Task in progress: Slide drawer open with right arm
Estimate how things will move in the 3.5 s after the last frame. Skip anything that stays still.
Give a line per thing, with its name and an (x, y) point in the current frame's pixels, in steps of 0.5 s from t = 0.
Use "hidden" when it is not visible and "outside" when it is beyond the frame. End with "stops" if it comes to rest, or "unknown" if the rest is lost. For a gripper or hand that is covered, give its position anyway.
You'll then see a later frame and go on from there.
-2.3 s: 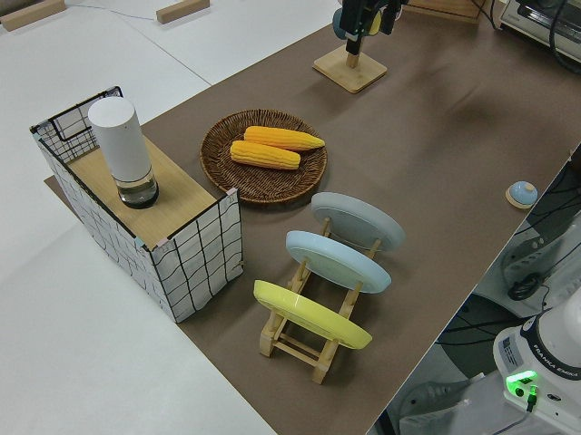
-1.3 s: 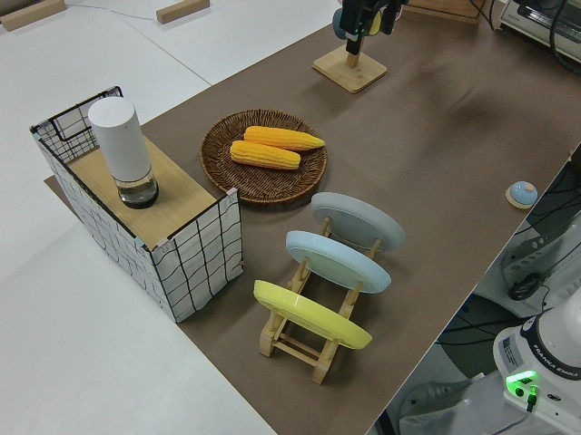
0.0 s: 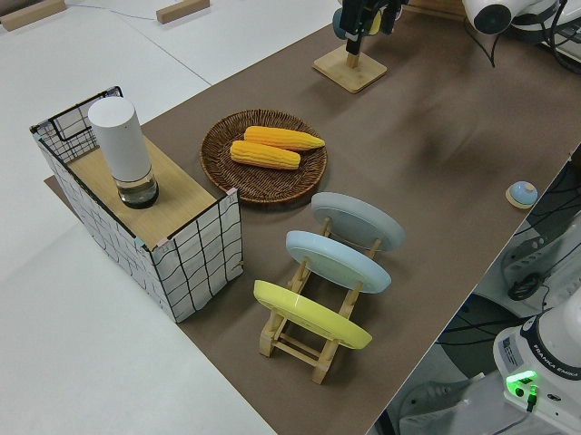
wooden drawer: (446, 6) (446, 6) (447, 6) (449, 6) (452, 6) (455, 5) (458, 5) (461, 5)

